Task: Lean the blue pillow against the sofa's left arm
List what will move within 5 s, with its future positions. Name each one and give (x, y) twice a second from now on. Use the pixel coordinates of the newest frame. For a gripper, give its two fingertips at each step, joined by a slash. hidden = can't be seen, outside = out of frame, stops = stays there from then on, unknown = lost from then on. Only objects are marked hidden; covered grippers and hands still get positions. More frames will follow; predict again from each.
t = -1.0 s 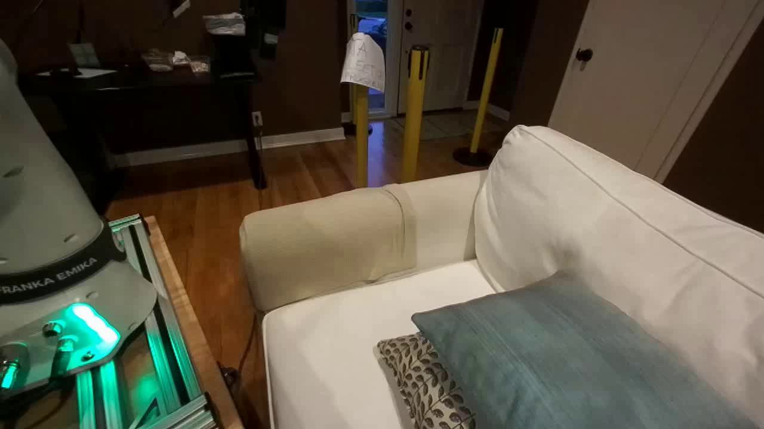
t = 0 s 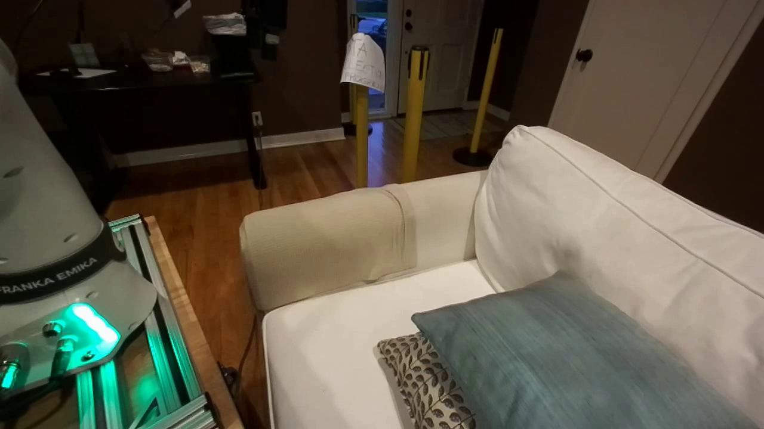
blue pillow: (563, 374) (563, 374) (563, 374) (563, 374) (563, 374) (563, 374) (563, 374) (563, 374) (563, 374) (563, 374) (555, 360)
gripper: (271, 60)/(255, 50) (335, 90)/(318, 79) (432, 131)/(407, 122) (500, 180)/(469, 169) (534, 236)/(500, 219) (538, 254)/(504, 234) (550, 257)/(514, 239) (558, 282)/(524, 264) (564, 319)/(538, 304) (553, 308)/(547, 305) (555, 300)/(552, 299)

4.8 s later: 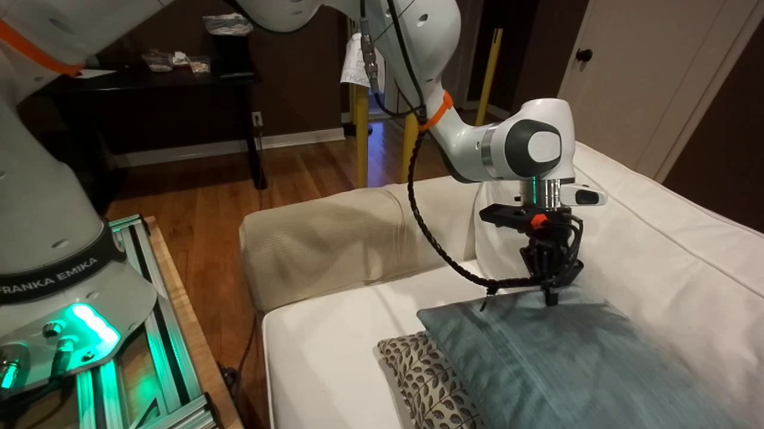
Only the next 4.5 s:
blue pillow: (563, 373) (543, 342) (517, 304) (453, 217) (437, 230) (440, 243) (444, 252) stops
gripper: (552, 304)/(550, 303) (552, 280)/(549, 279) (511, 216)/(509, 215) (465, 163)/(463, 162) (446, 173)/(445, 171) (459, 194)/(458, 192) (457, 189)/(452, 179) (469, 202)/(449, 186) (459, 193)/(425, 183) (450, 174)/(411, 167)

